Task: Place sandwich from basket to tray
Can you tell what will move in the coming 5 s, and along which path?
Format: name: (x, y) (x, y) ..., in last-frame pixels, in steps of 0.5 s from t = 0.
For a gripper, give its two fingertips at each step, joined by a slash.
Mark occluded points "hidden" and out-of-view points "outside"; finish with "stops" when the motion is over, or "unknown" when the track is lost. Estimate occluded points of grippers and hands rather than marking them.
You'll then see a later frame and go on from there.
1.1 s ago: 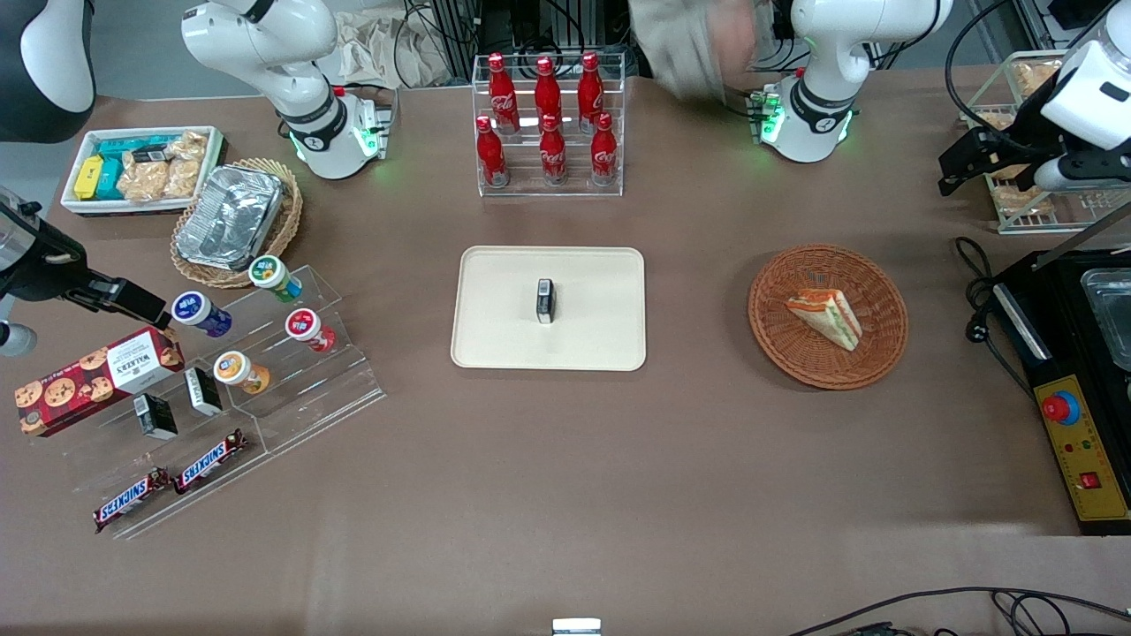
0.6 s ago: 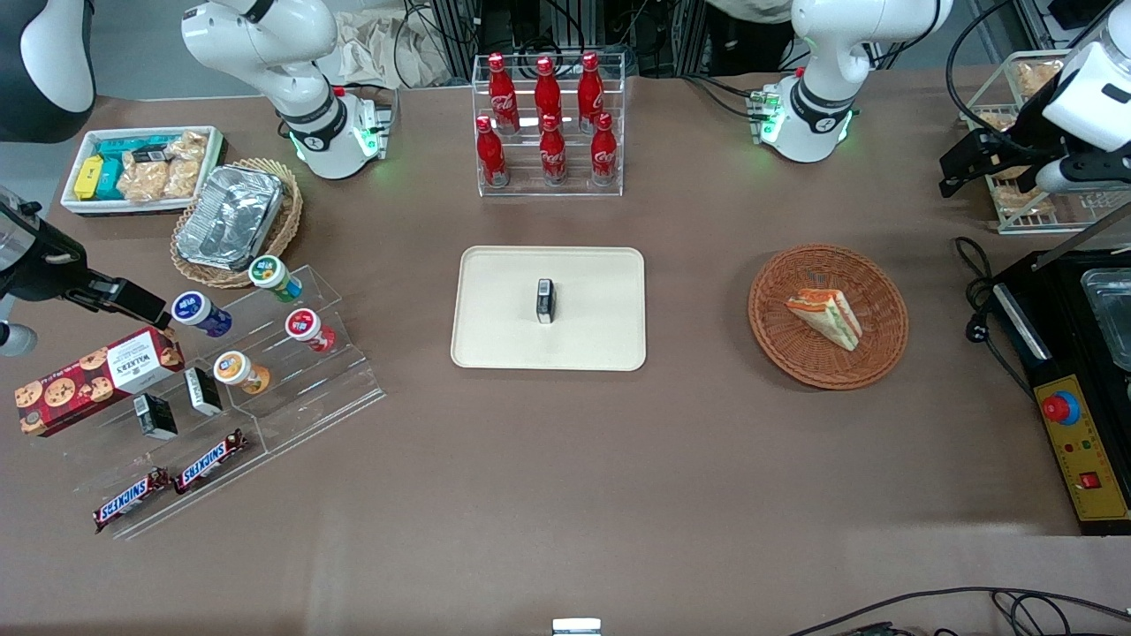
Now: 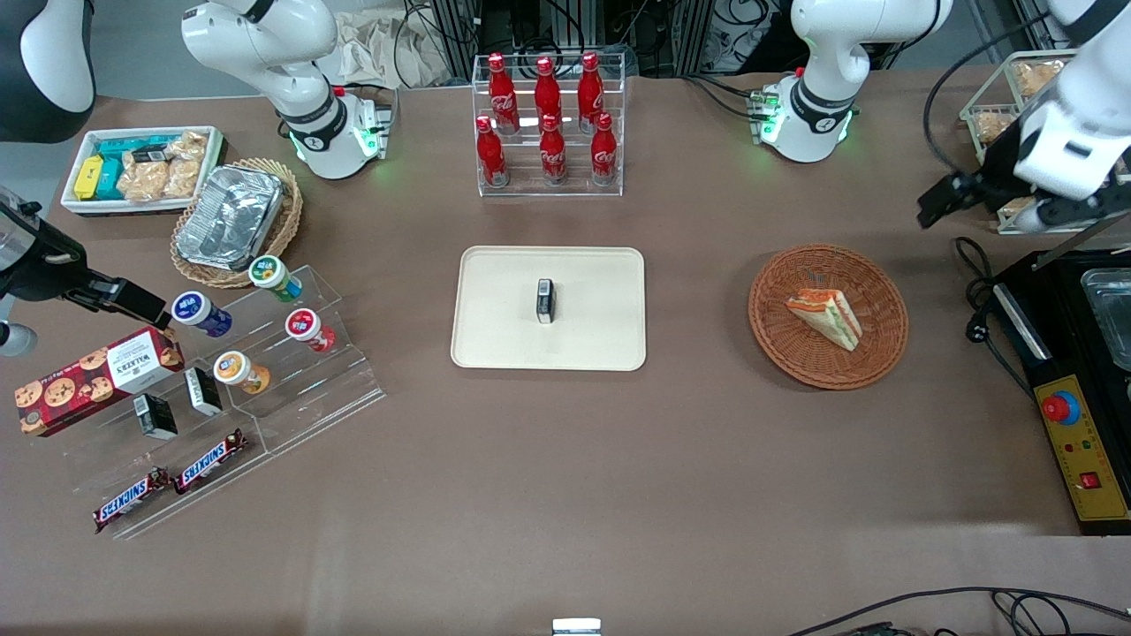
wrapped triangular sandwich: (827, 316) (827, 316) (827, 316) (827, 316) (827, 316) (827, 318) (839, 301) (827, 276) (795, 254) (728, 263) (662, 288)
gripper: (923, 222)/(983, 208) (880, 265)/(919, 236) (848, 294)/(876, 260) (837, 317)/(860, 283) (823, 325)/(846, 291) (820, 324)/(835, 301) (835, 307)/(841, 298) (851, 256)/(857, 249) (791, 234)/(799, 230) (716, 240)/(724, 237) (644, 260)/(653, 258)

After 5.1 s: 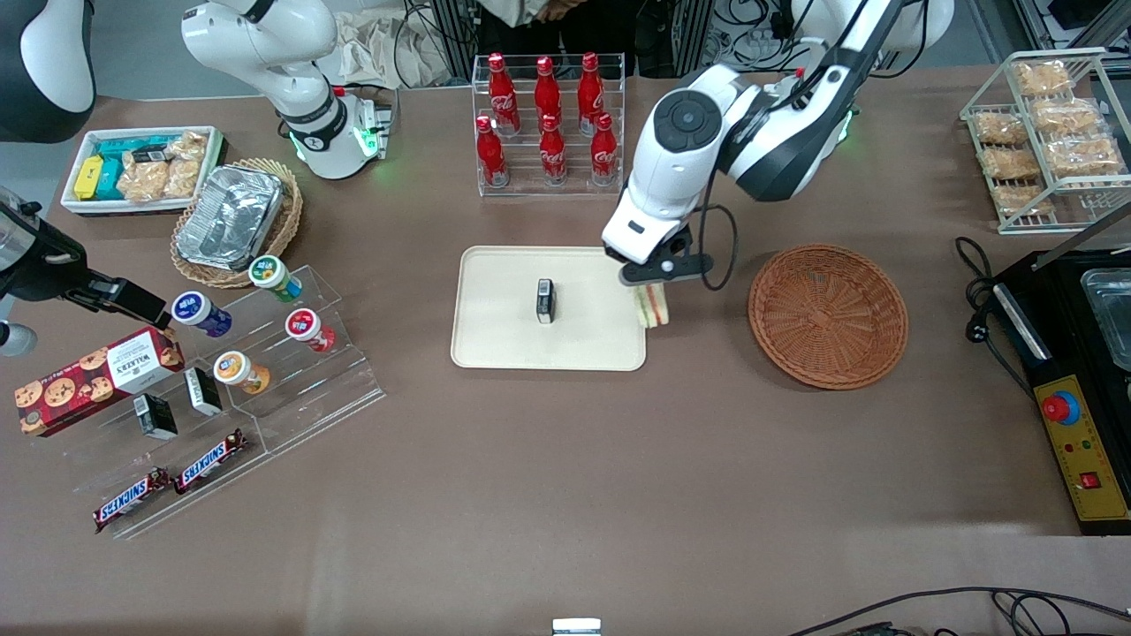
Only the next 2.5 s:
wrapped triangular sandwich: (649, 293) (609, 305) (608, 313) stops
gripper: (635, 266)/(644, 265) (590, 281)/(598, 281) (600, 293)/(608, 294) (599, 295)/(633, 297) (667, 293)/(722, 284) (800, 307)/(861, 293)

